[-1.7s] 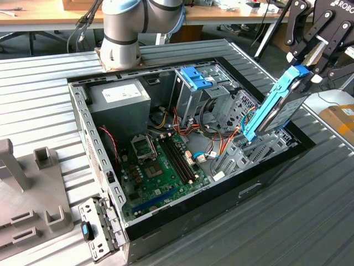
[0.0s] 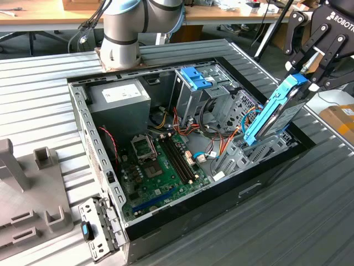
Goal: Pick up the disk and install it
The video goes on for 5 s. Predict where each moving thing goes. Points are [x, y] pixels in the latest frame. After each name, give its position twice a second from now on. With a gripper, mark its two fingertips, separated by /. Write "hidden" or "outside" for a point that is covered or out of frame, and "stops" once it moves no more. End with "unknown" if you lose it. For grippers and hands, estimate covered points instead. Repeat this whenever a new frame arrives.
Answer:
hard disk in blue caddy: [277, 109] [277, 110] [276, 111] [276, 111] [275, 112] [272, 113] [270, 114] [268, 116] [266, 115] [265, 114] [264, 113]
gripper: [287, 84]/[299, 95] [286, 85]/[298, 95] [286, 85]/[298, 95] [285, 87]/[297, 97] [283, 88]/[295, 99] [281, 89]/[292, 100] [277, 91]/[288, 101] [275, 93]/[286, 104] [272, 91]/[283, 101] stops

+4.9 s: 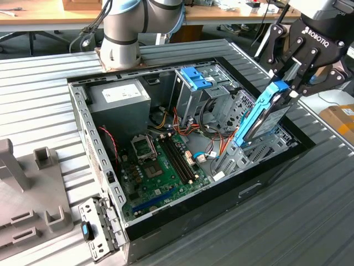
hard disk in blue caddy: [264, 113] [264, 114] [264, 114] [264, 115] [264, 115] [263, 118] [260, 122] [258, 125] [256, 129] [252, 136] [248, 143]
gripper: [271, 91]/[281, 101] [270, 92]/[281, 102] [269, 93]/[279, 104] [270, 92]/[281, 102] [272, 94]/[283, 104] [270, 99]/[281, 109] [265, 105]/[275, 115] [262, 109]/[272, 119] [264, 109]/[274, 119] [263, 111]/[273, 121] [262, 112]/[272, 121]

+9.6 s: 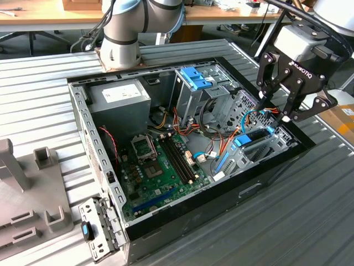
gripper: [262, 109]/[277, 124] [262, 109]/[277, 123] [262, 108]/[277, 123] [262, 108]/[277, 122] [262, 107]/[277, 122] [263, 106]/[277, 121] [262, 106]/[277, 120] [263, 103]/[278, 117] [267, 98]/[281, 111] [270, 96]/[284, 108] [275, 93]/[289, 106]

